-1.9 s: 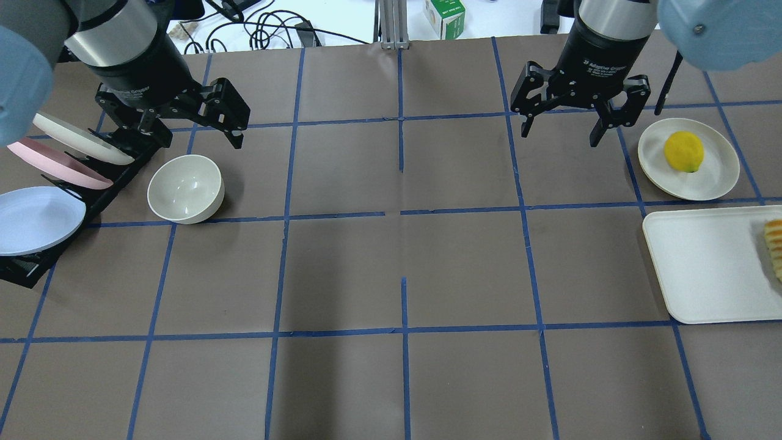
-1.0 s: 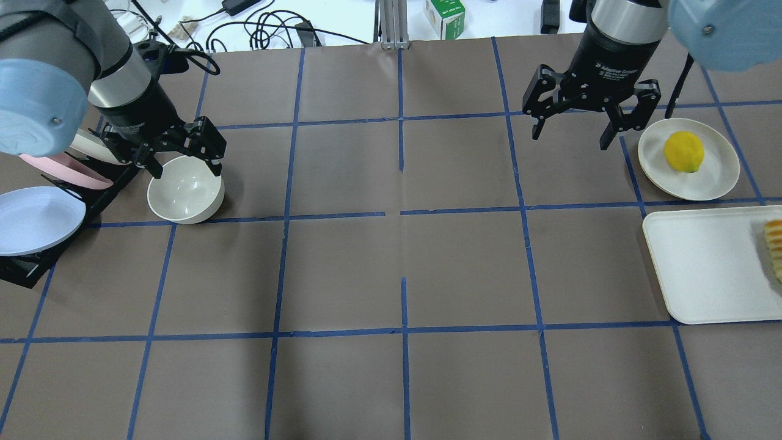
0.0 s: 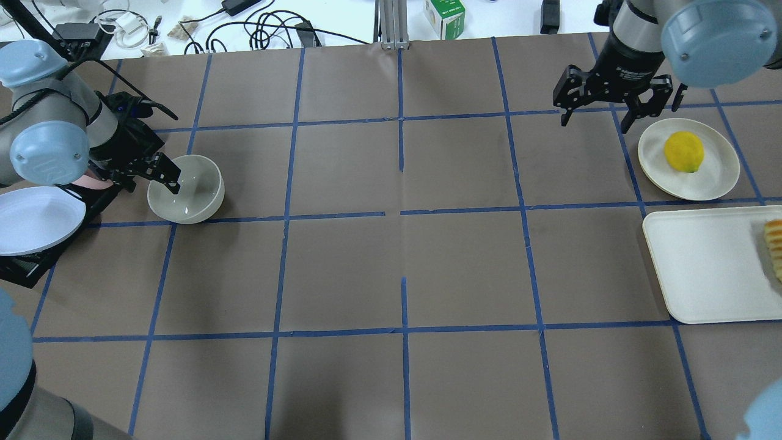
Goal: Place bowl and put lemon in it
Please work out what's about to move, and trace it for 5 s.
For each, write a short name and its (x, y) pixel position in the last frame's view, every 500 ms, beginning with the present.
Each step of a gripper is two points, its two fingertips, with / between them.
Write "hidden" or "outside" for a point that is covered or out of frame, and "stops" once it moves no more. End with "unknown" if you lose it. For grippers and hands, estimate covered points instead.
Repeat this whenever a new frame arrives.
white bowl: (186, 189) (186, 189) (189, 191) (192, 188) (279, 170) (374, 180) (397, 186) stops
yellow lemon: (684, 152) (684, 152) (684, 152) (684, 152) (682, 151) (680, 148) (679, 148) (679, 148) (678, 148) (682, 143) (675, 132)
robot's left gripper: (135, 189)/(175, 191) (144, 196)/(178, 197) (161, 197)/(164, 197) (169, 190)/(169, 190) (260, 180)/(260, 180) (349, 195)/(349, 195) (366, 204)/(366, 204) (334, 185)/(364, 176) (247, 143)/(298, 142) (180, 130)/(239, 136) (166, 136)/(229, 139)
robot's right gripper: (574, 121)/(627, 127) (620, 123)/(665, 120) (647, 135)/(688, 128) (649, 138)/(690, 131) (653, 142)/(694, 132) (663, 144)/(705, 132) (660, 150)/(701, 138) (660, 152)/(701, 140) (660, 151)/(698, 141) (664, 147)/(700, 137) (667, 135)/(704, 125)

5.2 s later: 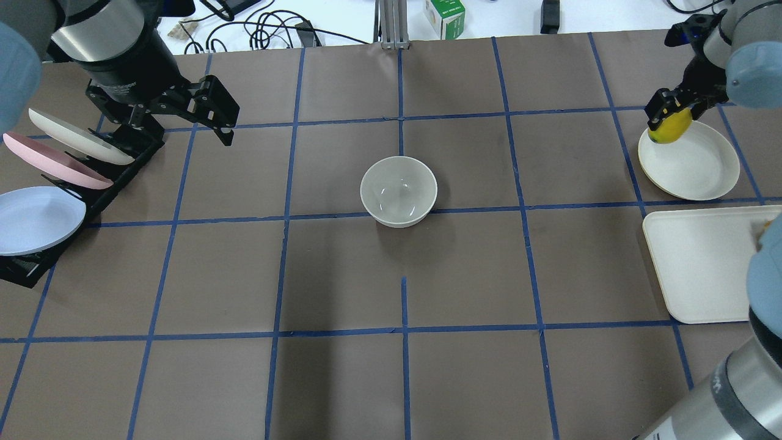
yellow lemon: (670, 125) (570, 117) (492, 138) (416, 163) (402, 181) (399, 190) (397, 197) (396, 203) stops
robot's right gripper: (651, 126)/(690, 117) (554, 117)/(594, 107) (460, 139)/(500, 126) (397, 169)/(431, 149) (383, 190)/(413, 167) (385, 201)/(412, 177) (382, 208)/(407, 184) (380, 214)/(406, 191) (382, 219)/(409, 194) (385, 201)/(417, 174) (433, 167)/(473, 144)

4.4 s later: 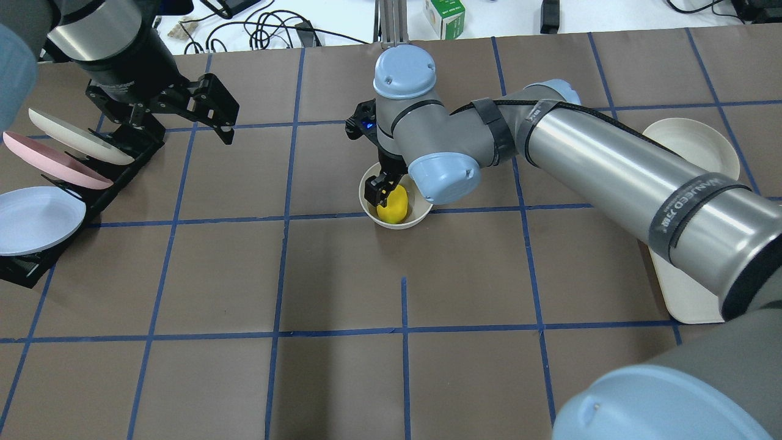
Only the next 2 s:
robot's right gripper: (383, 205)/(415, 177) (419, 174)/(456, 149) (502, 142)/(553, 134) (533, 139)/(593, 139) (536, 140)/(598, 145)

